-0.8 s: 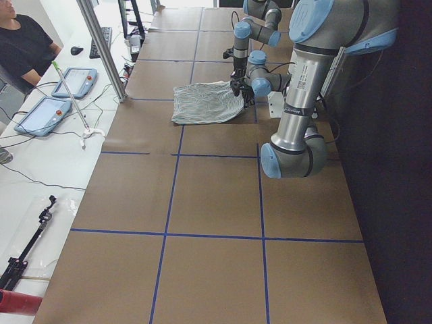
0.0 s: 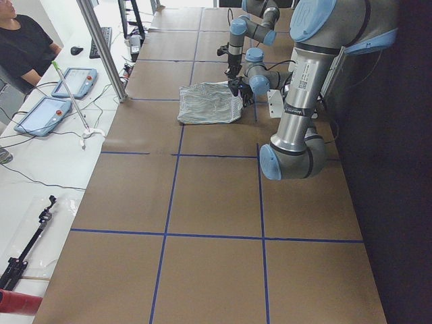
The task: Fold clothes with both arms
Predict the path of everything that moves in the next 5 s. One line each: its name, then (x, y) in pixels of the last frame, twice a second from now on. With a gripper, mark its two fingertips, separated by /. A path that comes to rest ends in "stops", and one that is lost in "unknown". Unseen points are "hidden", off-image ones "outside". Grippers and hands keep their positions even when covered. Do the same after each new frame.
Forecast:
striped garment: (210, 103) (206, 104) (203, 105) (200, 104) (197, 104) (194, 103) stops
robot's left gripper: (244, 107)/(244, 107) (234, 106)/(234, 106) (212, 106)/(212, 106) (176, 115)/(173, 110) (173, 122)/(167, 109) (172, 124)/(167, 110) (172, 125)/(166, 111) (171, 125)/(165, 111) (170, 126)/(164, 112) (168, 126)/(163, 112) (160, 142)/(160, 125)
robot's right gripper: (231, 84)/(232, 84) (220, 89)/(220, 89) (206, 89)/(206, 89) (174, 89)/(177, 87) (169, 88)/(177, 82) (177, 94)/(182, 85) (184, 98)/(185, 87) (182, 98)/(183, 86) (169, 86)/(170, 74) (164, 72)/(165, 61) (174, 40)/(174, 31)

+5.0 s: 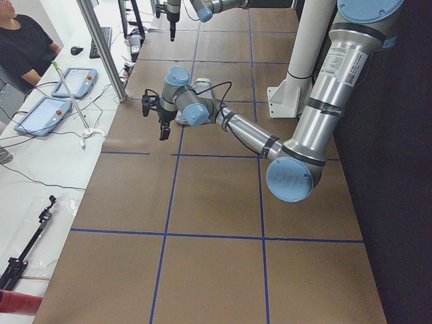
robot's left gripper: (162, 140)/(161, 124) (147, 173)/(156, 157) (151, 210)/(168, 195) (159, 228)/(175, 210) (177, 235)/(190, 214) (190, 238)/(200, 215) (190, 239)/(200, 216) (191, 239)/(198, 215) stops
robot's right gripper: (173, 43)/(173, 33) (190, 16)/(188, 9) (209, 7)/(205, 1) (214, 9)/(210, 4) stops

